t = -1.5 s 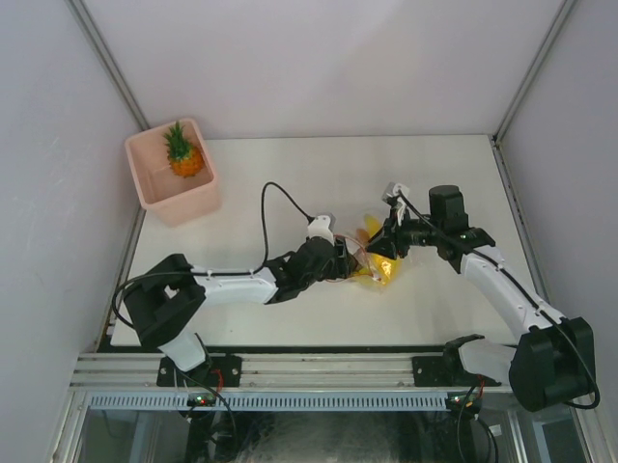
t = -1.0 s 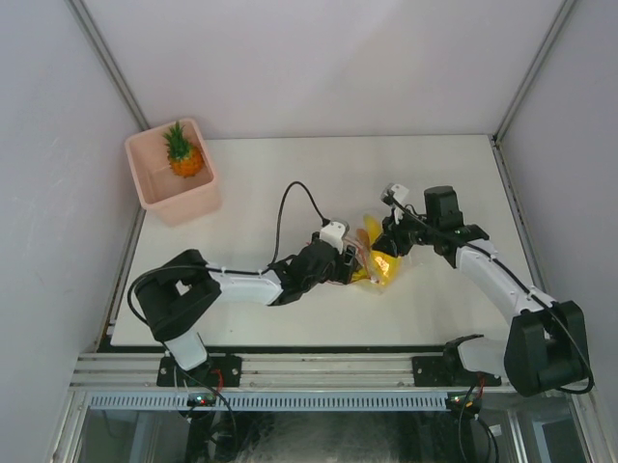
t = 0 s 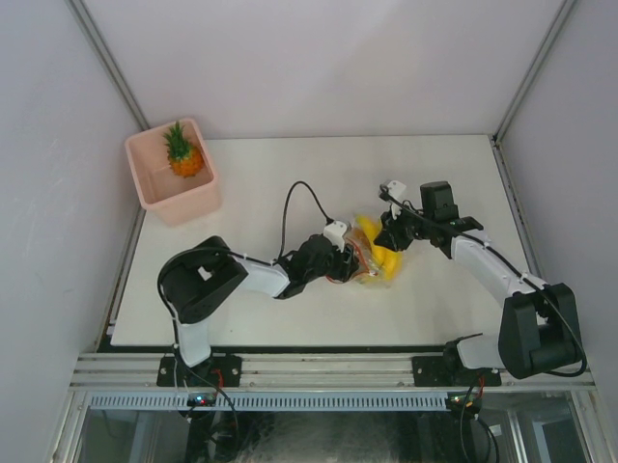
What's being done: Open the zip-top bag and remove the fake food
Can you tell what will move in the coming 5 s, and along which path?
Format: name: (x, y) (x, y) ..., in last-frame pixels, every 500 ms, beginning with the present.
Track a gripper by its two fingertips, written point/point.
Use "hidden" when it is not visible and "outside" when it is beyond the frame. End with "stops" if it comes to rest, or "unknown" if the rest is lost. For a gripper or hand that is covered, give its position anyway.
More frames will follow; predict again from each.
dark red round fruit: (352, 262) (349, 263) (345, 264) (336, 263) (313, 248) (286, 228) (261, 186) (247, 166) (229, 157) hidden hidden
robot's left gripper: (345, 260)/(357, 266) (342, 260)/(354, 264) (342, 267)/(353, 269) (337, 266)/(346, 268) (316, 250)/(324, 252) (288, 230)/(296, 230) (263, 188)/(271, 186) (248, 170)/(257, 166) (220, 159)/(228, 151) (183, 160)/(194, 149) (163, 161)/(176, 152)
robot's right gripper: (376, 242)/(378, 238) (380, 243)/(382, 240) (380, 244)/(382, 241) (380, 244)/(383, 241) (384, 245)/(387, 240) (387, 243)/(391, 238) stops

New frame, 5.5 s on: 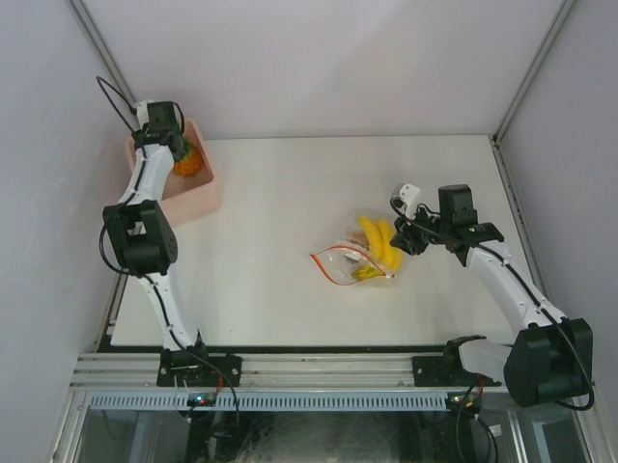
robot's left gripper: (153, 163)/(167, 156) (144, 163)/(168, 153) (137, 159)/(163, 146) (156, 147)/(181, 133) (213, 168)/(221, 155) (249, 182)/(264, 181) (286, 220)/(302, 228) (321, 251)/(330, 258) (341, 269)/(347, 276) (349, 265)/(356, 272) (352, 266)/(361, 272)
robot's right gripper: (391, 242)/(395, 237) (392, 242)/(395, 237) (392, 243)/(395, 238) (391, 244)/(395, 238) (393, 244)/(397, 238) (395, 242)/(399, 236) (392, 247)/(396, 239) (384, 260)/(387, 247) (380, 267)/(382, 253) (370, 270)/(372, 256) (370, 259)/(372, 254)

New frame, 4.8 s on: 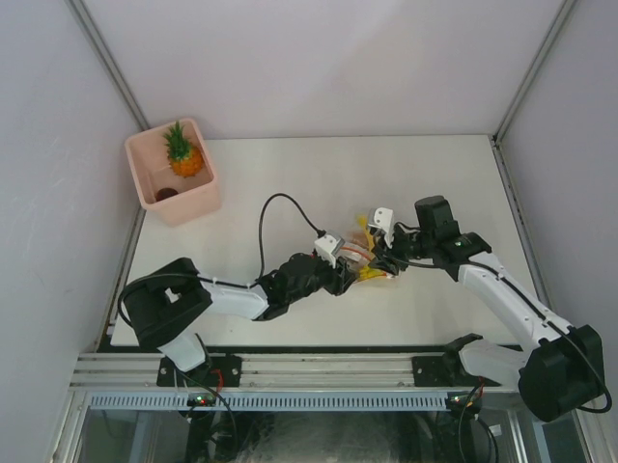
yellow banana bunch: (378, 247) (378, 247) (378, 248) (379, 248) (380, 247) (381, 247) (383, 246) (380, 242) (373, 235) (364, 231) (368, 243)
orange-brown fake food piece: (358, 238) (358, 238) (359, 240) (360, 241) (361, 241) (362, 242) (364, 241) (360, 241) hidden (348, 244) (353, 253)
robot's left gripper: (350, 267)/(359, 273) (355, 265)/(366, 273) (357, 269)/(369, 278) (364, 265)/(377, 277) (367, 262)/(379, 275) (367, 262)/(379, 275) (368, 263)/(381, 277) (374, 268)/(379, 274) (370, 265)/(373, 268) (364, 257)/(367, 259) (366, 271)/(370, 274)
robot's right gripper: (368, 265)/(371, 253) (371, 257)/(371, 256) (369, 259)/(369, 257) (370, 261)/(370, 260) (382, 261)/(383, 255) (405, 233)/(410, 228) (410, 235)/(415, 231) (408, 239)/(414, 234) (403, 242)/(415, 229) (393, 276)/(397, 240) (381, 269)/(380, 244)

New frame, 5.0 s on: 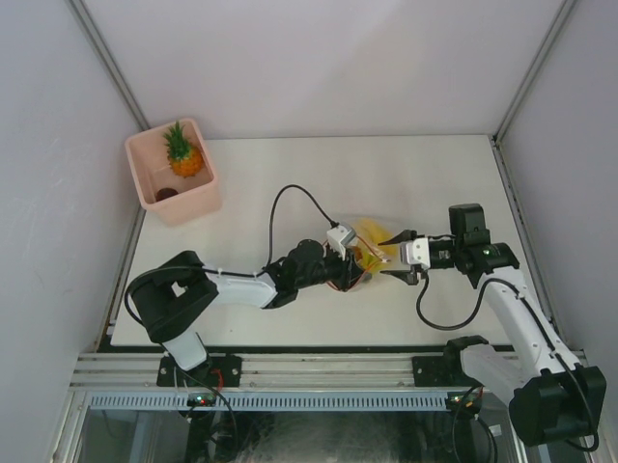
clear zip-top bag with red seal: (363, 251) (362, 253) (361, 239) (367, 248) (367, 247) (367, 249) (372, 256) (379, 261) (384, 263) (377, 266) (369, 268)
yellow banana bunch: (369, 244) (369, 246) (357, 233) (366, 246) (366, 253) (367, 260) (372, 268) (379, 269) (383, 263) (370, 250) (357, 235)
orange-brown fake food piece: (353, 254) (353, 254) hidden hidden hidden hidden hidden hidden hidden hidden (348, 281)
robot's left gripper: (367, 272)/(370, 275) (367, 273)/(370, 276) (358, 257)/(361, 259) (363, 265)/(366, 265) (361, 271)/(363, 272) (356, 279)/(359, 280) (357, 287)/(358, 290) (360, 290)/(360, 293) (362, 288)/(361, 292) (356, 285)/(355, 290) (338, 265)/(337, 270)
robot's right gripper: (380, 269)/(378, 245) (380, 259)/(380, 252) (383, 262)/(383, 259) (389, 253)/(389, 250) (395, 247)/(395, 244) (398, 238)/(398, 236) stops

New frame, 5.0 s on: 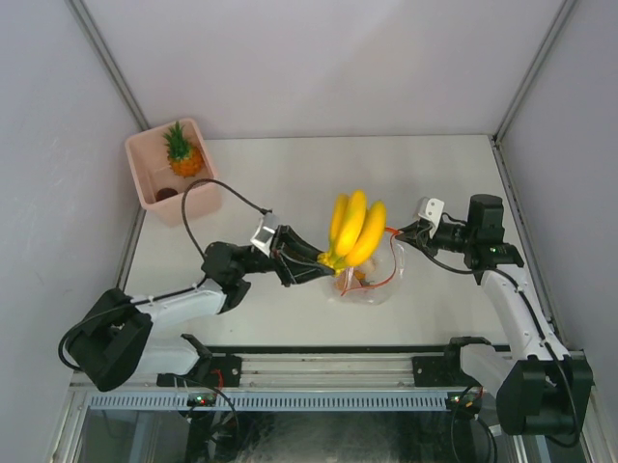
yellow banana bunch: (354, 231) (297, 194) (239, 157) (184, 138) (183, 152) (182, 160) (181, 166) (181, 172) (184, 177) stops
robot's left gripper: (336, 261)/(335, 267) (304, 217)/(305, 220) (260, 175)/(263, 175) (200, 155)/(204, 152) (197, 161)/(201, 158) (195, 161)/(199, 158) (195, 168)/(199, 164) (196, 170)/(200, 166) (184, 172)/(201, 156) (182, 162)/(201, 148) (273, 185)/(290, 186)

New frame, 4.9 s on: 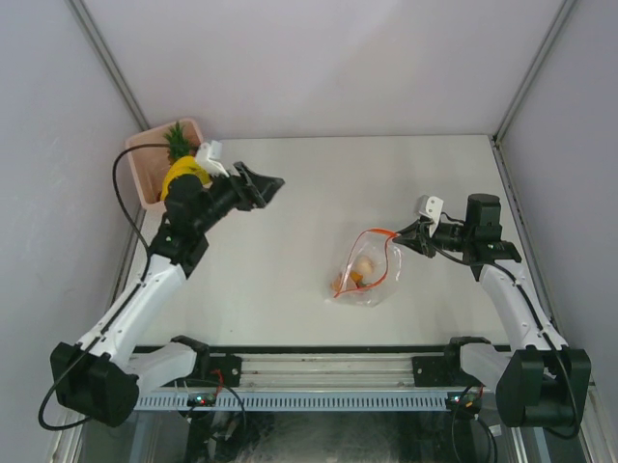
clear zip-top bag with red seal: (366, 269) (364, 270) (363, 271) (358, 271) (353, 268) (350, 266) (351, 268) (351, 272) (353, 275) (350, 277) (349, 278)
robot's left gripper: (264, 180)/(281, 179) (331, 220)/(341, 226) (369, 250)/(371, 251) (362, 262)/(365, 264) (347, 236)/(355, 241) (339, 256)/(350, 265) (343, 261)/(351, 267) (344, 269)/(351, 274) (345, 273)/(354, 284) (347, 270)/(354, 278) (346, 260)/(354, 267)
robot's right gripper: (394, 237)/(394, 235) (392, 238)/(393, 236) (391, 239)/(392, 237) (390, 241)/(390, 239) (383, 253)/(383, 250) (380, 255)/(380, 252) (378, 256)/(378, 253) (379, 250)/(379, 248) (376, 253)/(376, 251) (375, 254)/(375, 251) (370, 266)/(370, 264)

